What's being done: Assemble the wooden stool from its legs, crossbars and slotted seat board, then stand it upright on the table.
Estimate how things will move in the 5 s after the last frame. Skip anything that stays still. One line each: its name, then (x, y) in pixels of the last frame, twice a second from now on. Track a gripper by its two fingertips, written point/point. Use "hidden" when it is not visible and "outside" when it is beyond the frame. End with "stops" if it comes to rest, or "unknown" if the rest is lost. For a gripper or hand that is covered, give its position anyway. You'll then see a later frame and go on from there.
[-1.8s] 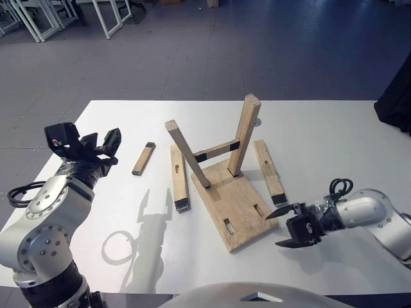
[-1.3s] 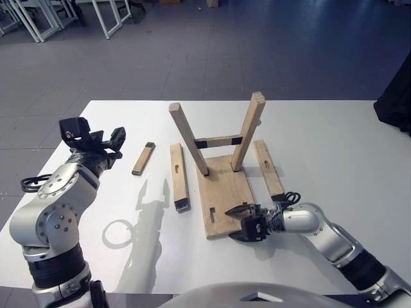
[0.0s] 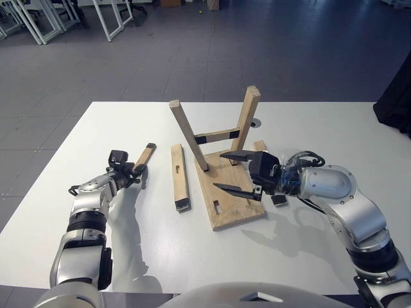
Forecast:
short wooden crossbar with black ends: (144, 158) (160, 147) (177, 136) (203, 131) (234, 129) (266, 127) (273, 136) (274, 145) (279, 148) (283, 151) (288, 150)
slotted wooden leg with black tip: (270, 172) (270, 172) (270, 172) (270, 172) (270, 172) (270, 172) (270, 172) (270, 172) (273, 172) (278, 172) (283, 171)
left gripper: (133, 165)/(145, 167) (150, 157)/(163, 160) (167, 150)/(181, 153) (172, 151)/(189, 155) (168, 159)/(188, 161) (164, 166)/(188, 167) (162, 168)/(186, 169) (160, 170)/(184, 170) (161, 170)/(185, 171) stops
right gripper: (220, 155)/(213, 184) (210, 145)/(206, 165) (200, 134)/(198, 146) (213, 124)/(212, 130) (242, 113)/(239, 116) (271, 102)/(266, 103) (279, 114)/(271, 115) (282, 129)/(272, 131) (286, 131)/(276, 132) (287, 131)/(278, 133) (294, 115)/(282, 117)

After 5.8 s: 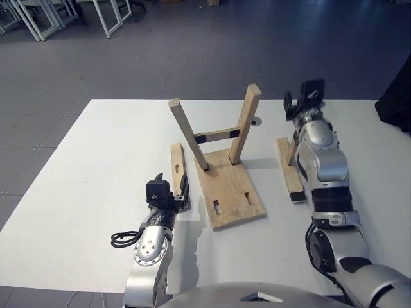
short wooden crossbar with black ends: (294, 148) (293, 149) (293, 149) (305, 118) (285, 74) (228, 95) (199, 109) (200, 141) (215, 175) (219, 178) (223, 178)
slotted wooden leg with black tip: (290, 169) (290, 170) (289, 170) (296, 142) (250, 106) (178, 132) (161, 147) (165, 166) (175, 185) (179, 185) (183, 180)
left gripper: (162, 173)/(186, 173) (161, 176)/(184, 175) (160, 179)/(183, 178) (169, 174)/(190, 175) (188, 153)/(203, 154) (203, 150)/(204, 149) (193, 150)/(193, 152) (188, 167)/(194, 174) (194, 187)/(203, 199) (193, 185)/(201, 200) (189, 176)/(194, 196)
right gripper: (307, 90)/(288, 92) (304, 126)/(286, 128) (302, 162)/(284, 164) (307, 160)/(291, 162) (283, 137)/(271, 144) (238, 165)/(230, 180) (240, 168)/(235, 182) (251, 177)/(245, 190) (257, 196)/(248, 210) (258, 205)/(247, 221) (254, 208)/(243, 222)

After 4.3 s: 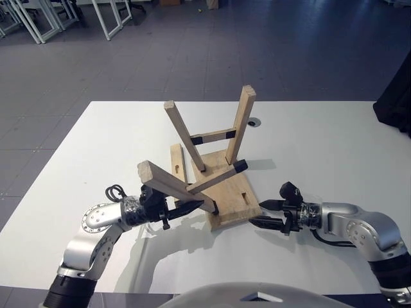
short wooden crossbar with black ends: (217, 178) (221, 178) (225, 178) stops
slotted wooden leg with black tip: (177, 187) (182, 182) (186, 177) stops
slotted wooden leg with black tip: (179, 178) (179, 176) (178, 174) (178, 174) (174, 174) (164, 168) (161, 121) (203, 65) (227, 67) (283, 73) (303, 113)
left gripper: (195, 189)/(204, 201) (191, 180)/(197, 197) (186, 171)/(190, 193) (156, 178)/(178, 180) (160, 182)/(177, 182) (156, 183)/(168, 181) (143, 155)/(155, 153) (166, 113)/(175, 119) (176, 114)/(177, 122) (159, 111)/(161, 117) (148, 132)/(156, 132)
right gripper: (259, 204)/(249, 220) (256, 207)/(245, 222) (253, 209)/(241, 223) (255, 211)/(241, 224) (268, 192)/(253, 199) (275, 167)/(260, 170) (243, 122)/(235, 117) (200, 86)/(197, 70) (202, 73)/(201, 60) (256, 75)/(254, 67) (279, 112)/(277, 117)

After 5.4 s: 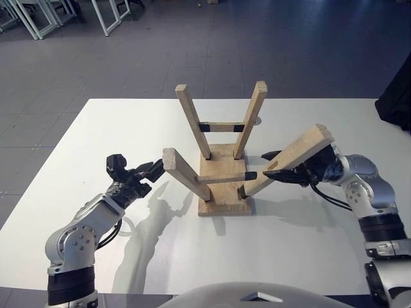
wooden stool seat with two attached legs: (223, 156) (223, 156) (223, 156) (224, 156) (224, 156) (228, 148) (236, 137) (238, 135) (240, 137) stops
short wooden crossbar with black ends: (226, 178) (226, 178) (226, 178) (228, 178) (230, 178) (228, 166) (227, 150) (227, 146) (229, 150) stops
slotted wooden leg with black tip: (187, 175) (187, 175) (187, 175) (189, 176) (191, 177) (192, 162) (194, 139) (195, 135) (197, 136) (199, 138) (200, 138)
slotted wooden leg with black tip: (286, 162) (283, 166) (281, 171) (282, 169) (278, 170) (267, 163) (259, 152) stops
left gripper: (153, 162)/(165, 159) (153, 160)/(165, 157) (153, 160)/(166, 157) (154, 158)/(168, 155) (154, 157)/(170, 155) (152, 158)/(170, 156) (168, 145)/(189, 143) (217, 110)/(241, 109) (219, 130)/(235, 143) (209, 111)/(229, 117) (193, 70)/(212, 71)
right gripper: (261, 156)/(263, 173) (261, 158)/(261, 174) (257, 165)/(258, 182) (259, 163)/(260, 179) (254, 165)/(256, 183) (246, 159)/(246, 175) (244, 148)/(239, 161) (243, 146)/(239, 158) (244, 147)/(239, 159) (245, 149)/(241, 163) (247, 149)/(243, 163)

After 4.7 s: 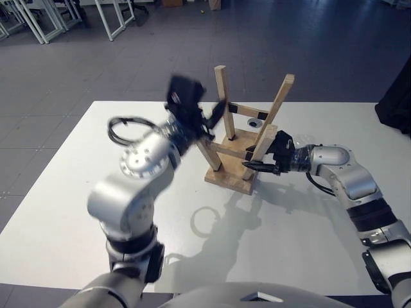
wooden stool seat with two attached legs: (241, 137) (241, 136) (241, 135) (237, 141) (236, 144) (236, 144) (236, 144) (236, 145) (239, 154) (241, 157) (242, 157)
short wooden crossbar with black ends: (230, 151) (231, 150) (232, 150) (231, 159) (229, 165) (229, 165) (229, 165) (226, 164) (196, 150) (189, 148) (190, 148)
slotted wooden leg with black tip: (200, 139) (201, 138) (202, 138) (198, 148) (195, 153) (195, 153) (195, 153) (193, 152) (188, 129) (186, 126) (187, 126)
slotted wooden leg with black tip: (260, 153) (263, 152) (265, 151) (265, 159) (265, 165) (265, 165) (265, 165) (261, 166) (197, 167) (184, 168) (187, 168)
left gripper: (204, 96)/(227, 99) (186, 53)/(203, 52) (168, 9)/(179, 5) outside (124, 123)/(134, 120) (129, 154)/(143, 151) (134, 154)/(149, 151) (134, 159)/(148, 155) (130, 158)/(145, 154) (128, 147)/(146, 161) (150, 134)/(163, 157)
right gripper: (246, 150)/(242, 164) (248, 149)/(244, 163) (250, 148)/(246, 162) (268, 164)/(269, 182) (277, 127)/(276, 140) (277, 39)/(268, 40) (261, 60)/(250, 66) (288, 58)/(272, 63) (226, 109)/(216, 128) (263, 122)/(260, 139) (290, 126)/(289, 140)

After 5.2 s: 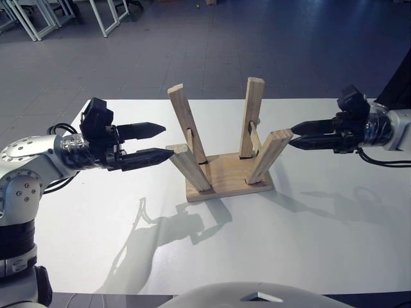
wooden stool seat with two attached legs: (241, 157) (238, 157) (232, 171) (226, 185) (222, 196) (223, 196) (224, 196) (222, 188) (218, 175) (213, 172) (202, 168)
short wooden crossbar with black ends: (191, 148) (186, 146) (186, 154) (187, 162) (187, 168) (188, 168) (190, 167) (187, 164) (181, 158) (171, 151) (152, 142)
slotted wooden leg with black tip: (187, 125) (184, 123) (187, 144) (189, 164) (192, 180) (193, 180) (194, 180) (193, 178) (189, 174) (181, 175) (164, 172)
slotted wooden leg with black tip: (188, 168) (179, 166) (178, 161) (178, 157) (178, 154) (179, 153) (181, 153) (178, 149) (171, 142) (166, 133) (156, 125)
left gripper: (166, 129)/(174, 152) (168, 136)/(172, 160) (168, 144)/(172, 160) (167, 151)/(172, 160) (167, 159)/(172, 163) (166, 170)/(173, 183) (165, 180)/(174, 204) (165, 182)/(174, 206) (165, 179)/(174, 196) (166, 177)/(173, 187) (149, 158)/(156, 159)
right gripper: (290, 130)/(288, 142) (279, 141)/(279, 164) (270, 144)/(268, 156) (260, 147)/(257, 148) (253, 155)/(248, 149) (254, 180)/(248, 190) (256, 205)/(248, 230) (257, 204)/(251, 229) (259, 186)/(255, 201) (259, 184)/(255, 193) (262, 176)/(258, 187)

